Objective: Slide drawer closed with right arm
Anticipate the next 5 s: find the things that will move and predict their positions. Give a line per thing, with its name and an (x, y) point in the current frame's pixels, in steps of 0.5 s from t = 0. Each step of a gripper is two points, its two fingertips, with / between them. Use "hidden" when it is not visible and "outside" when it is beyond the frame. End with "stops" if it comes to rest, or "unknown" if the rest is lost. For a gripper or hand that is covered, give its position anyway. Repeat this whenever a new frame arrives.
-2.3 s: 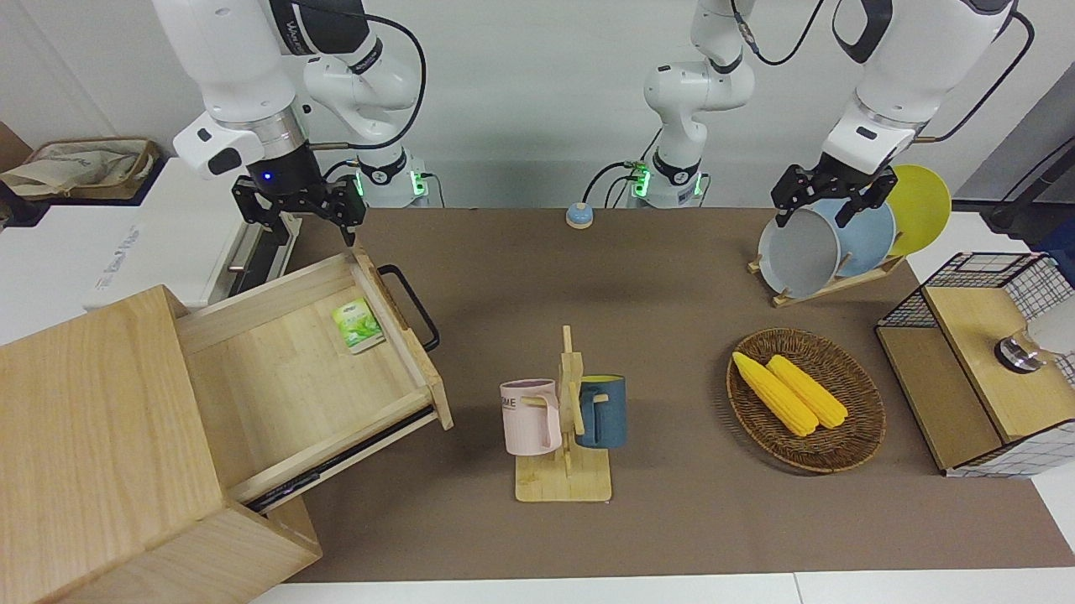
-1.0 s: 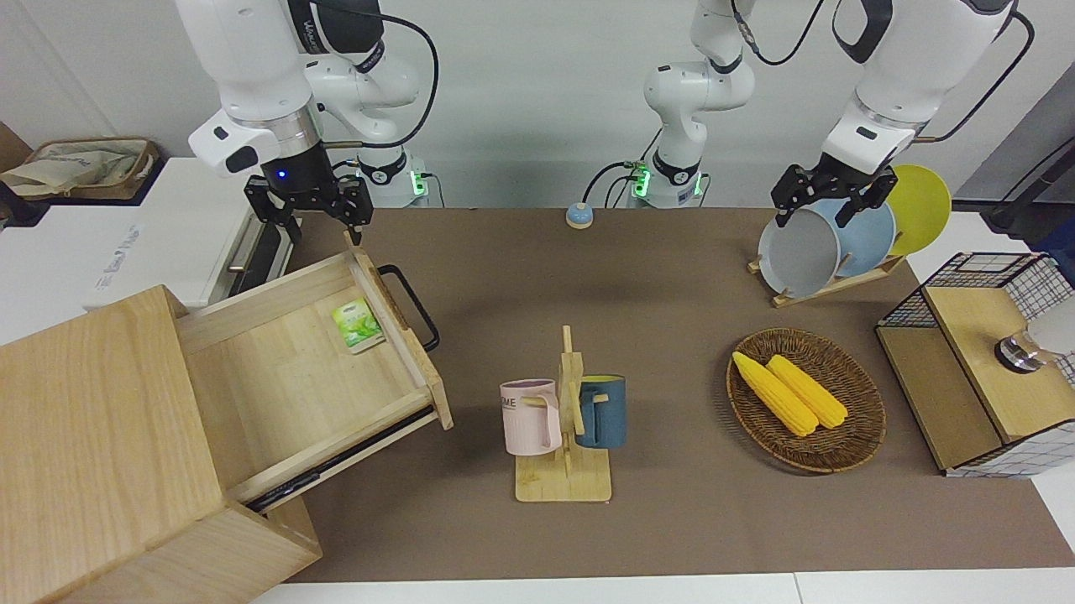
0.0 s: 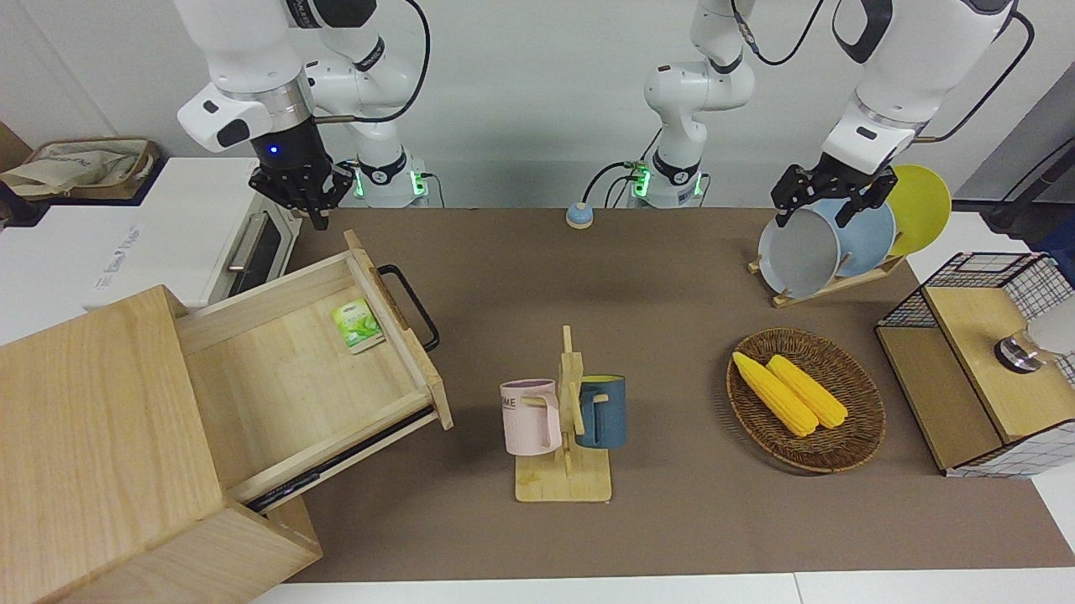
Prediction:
wooden drawer with black handle: (302, 376) (302, 376) (302, 376) (302, 376) (302, 376) (302, 376) (302, 376) (300, 377) (270, 392) (233, 411) (192, 432)
small green packet: (356, 325) (356, 325) (356, 325) (356, 325) (356, 325) (356, 325) (356, 325) (354, 326) (324, 339) (286, 356) (244, 376)
robot's right gripper: (322, 223)/(323, 223) (333, 189)/(334, 189) (403, 186)/(404, 186) (458, 212)/(459, 212) (477, 249)/(478, 249) (483, 275)/(483, 275) (461, 297)/(461, 297) (430, 316)/(430, 316) (404, 334)/(405, 334) (372, 346)/(373, 347) (334, 360)/(334, 361)

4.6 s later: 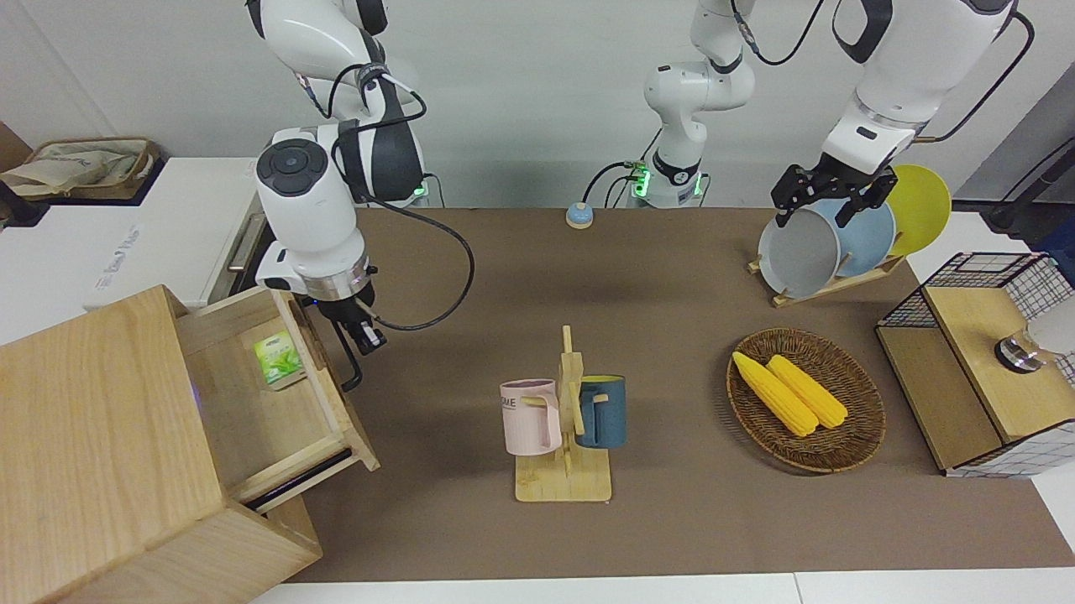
wooden drawer with black handle: (225, 414) (184, 436) (151, 453) (136, 461) (126, 467) stops
small green packet: (279, 359) (236, 380) (205, 394) hidden hidden hidden hidden hidden hidden hidden hidden
robot's right gripper: (366, 349)/(366, 349) (330, 363)/(330, 363) (293, 367)/(293, 368) (284, 369)/(284, 370) (274, 376)/(274, 377) (274, 376)/(274, 377) (278, 376)/(279, 376) (348, 354)/(349, 354) (379, 307)/(379, 307) (363, 270)/(364, 270) (355, 256)/(355, 256)

